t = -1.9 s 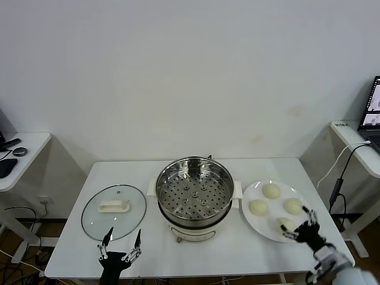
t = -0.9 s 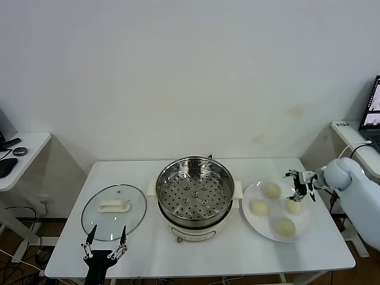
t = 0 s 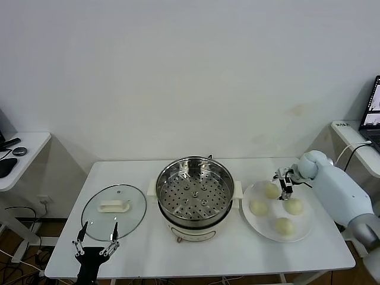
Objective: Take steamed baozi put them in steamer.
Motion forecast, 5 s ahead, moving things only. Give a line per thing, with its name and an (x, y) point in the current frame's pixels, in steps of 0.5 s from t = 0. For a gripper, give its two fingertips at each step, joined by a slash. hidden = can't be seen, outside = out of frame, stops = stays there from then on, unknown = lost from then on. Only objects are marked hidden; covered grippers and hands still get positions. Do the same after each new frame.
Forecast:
white baozi: (271, 191) (270, 182) (268, 173) (262, 166) (238, 169) (213, 173) (194, 175) stops
robot's left gripper: (85, 222)/(114, 223) (84, 223)/(113, 223) (87, 222)/(116, 223) (84, 219)/(114, 220) (75, 216)/(105, 216) (69, 218)/(100, 217) (67, 219)/(98, 218) (66, 218)/(97, 217) (68, 215)/(99, 216) (68, 216)/(99, 217) (64, 218)/(95, 219)
robot's right gripper: (272, 182)/(276, 200) (270, 186)/(272, 197) (270, 183)/(272, 194) (251, 149)/(255, 161) (202, 157)/(212, 167) (187, 174)/(200, 179) (184, 175)/(202, 179) (189, 159)/(209, 169) (250, 162)/(261, 182) (270, 191)/(277, 211) (261, 196)/(267, 216)

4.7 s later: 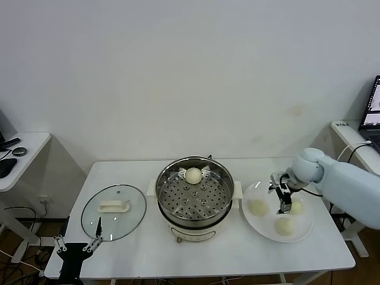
white baozi: (258, 207) (258, 207) (258, 207) (257, 186) (246, 167) (206, 168) (180, 183) (174, 190) stops
robot's left gripper: (67, 217)/(98, 218) (63, 219)/(95, 220) (63, 219)/(95, 220) (64, 217)/(96, 218) (68, 211)/(99, 213) (65, 209)/(96, 211) (63, 208)/(94, 209) (62, 207)/(94, 209) (67, 205)/(98, 207) (70, 207)/(101, 209) (69, 211)/(100, 213)
robot's right gripper: (268, 196)/(274, 216) (259, 197)/(265, 216) (256, 202)/(260, 216) (260, 195)/(263, 207) (242, 158)/(245, 172) (196, 167)/(197, 181) (177, 181)/(177, 195) (174, 180)/(175, 201) (213, 169)/(220, 190) (272, 189)/(280, 211) (295, 215)/(303, 238)

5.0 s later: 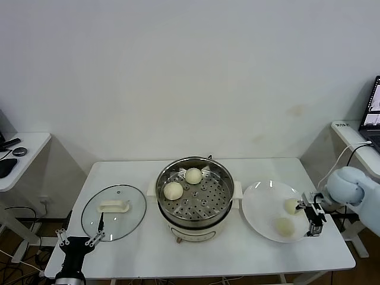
white baozi: (284, 226) (284, 226) (285, 225) (272, 212) (237, 184) (200, 177) (191, 198) (193, 205) stops
robot's left gripper: (69, 211)/(100, 213) (63, 214)/(95, 215) (62, 214)/(93, 215) (61, 211)/(93, 212) (61, 207)/(93, 209) (52, 209)/(85, 209) (49, 210)/(82, 210) (49, 209)/(82, 210) (52, 206)/(85, 206) (61, 202)/(93, 204) (66, 203)/(97, 206)
robot's right gripper: (295, 215)/(303, 238) (284, 215)/(290, 236) (281, 221)/(285, 235) (282, 210)/(286, 223) (247, 160)/(253, 173) (192, 176)/(203, 187) (183, 201)/(198, 207) (181, 206)/(202, 211) (191, 186)/(215, 196) (248, 176)/(261, 198) (302, 196)/(309, 218)

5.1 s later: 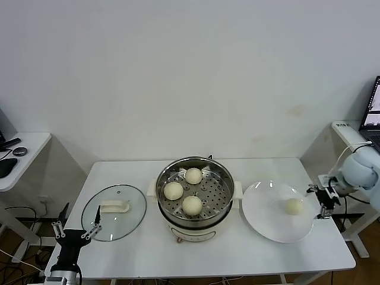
white baozi: (293, 206) (293, 206) (293, 206) (292, 203) (288, 187) (273, 170) (227, 172) (212, 185) (211, 189) stops
robot's left gripper: (66, 203)/(97, 206) (62, 206)/(93, 208) (59, 207)/(90, 209) (59, 207)/(90, 209) (58, 205)/(90, 207) (64, 199)/(95, 202) (60, 199)/(91, 200) (55, 200)/(88, 201) (55, 200)/(88, 201) (56, 200)/(89, 201) (60, 201)/(92, 203)
robot's right gripper: (306, 197)/(313, 219) (300, 195)/(306, 215) (292, 197)/(297, 215) (293, 203)/(297, 215) (297, 199)/(300, 208) (271, 164)/(273, 172) (219, 167)/(221, 175) (213, 182)/(214, 191) (211, 180)/(213, 196) (213, 166)/(213, 189) (228, 146)/(218, 167)

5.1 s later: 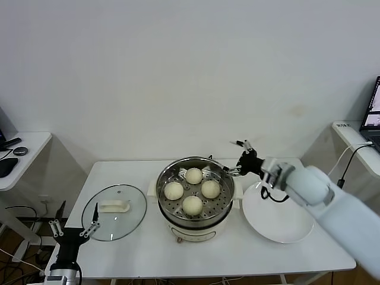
glass lid with white handle: (114, 213) (114, 213) (114, 213) (114, 213) (114, 213) (111, 212) (100, 208) (104, 190) (147, 183) (189, 182) (195, 185)
robot's left gripper: (63, 201)/(94, 203) (74, 203)/(104, 208) (95, 200)/(111, 214) (107, 195)/(112, 210) (107, 185)/(110, 199) (109, 188)/(110, 194) (98, 187)/(98, 189) (86, 162)/(88, 165) (143, 152)/(143, 155) (186, 155)/(187, 157) (194, 158)/(194, 160)
robot's right gripper: (231, 141)/(218, 163) (290, 159)/(265, 168) (344, 205)/(313, 205) (356, 225)/(323, 222) (345, 231)/(314, 227) (333, 234)/(304, 231) (317, 234)/(289, 232) (300, 233)/(274, 233) (296, 230)/(270, 231) stops

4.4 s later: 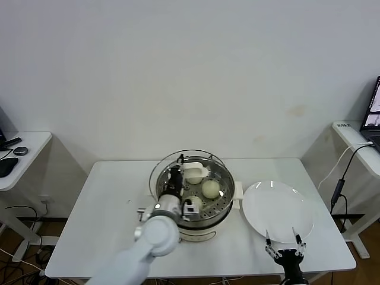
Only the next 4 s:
glass lid with white handle: (188, 182) (194, 185) (197, 187) stops
robot's left gripper: (181, 154)/(181, 157) (195, 157)/(195, 159) (191, 160)/(192, 162) (191, 162)/(191, 164) (189, 162)/(189, 166) (189, 163)/(193, 178) (165, 173)/(184, 192) (124, 216)/(152, 223) (107, 242)/(134, 244)
robot's right gripper: (296, 229)/(270, 230) (295, 229)/(270, 231) (294, 230)/(269, 232) (292, 230)/(267, 233) (291, 230)/(266, 233) (289, 232)/(264, 234) (289, 232)/(264, 235) (285, 236)/(260, 240) (282, 245)/(257, 249)

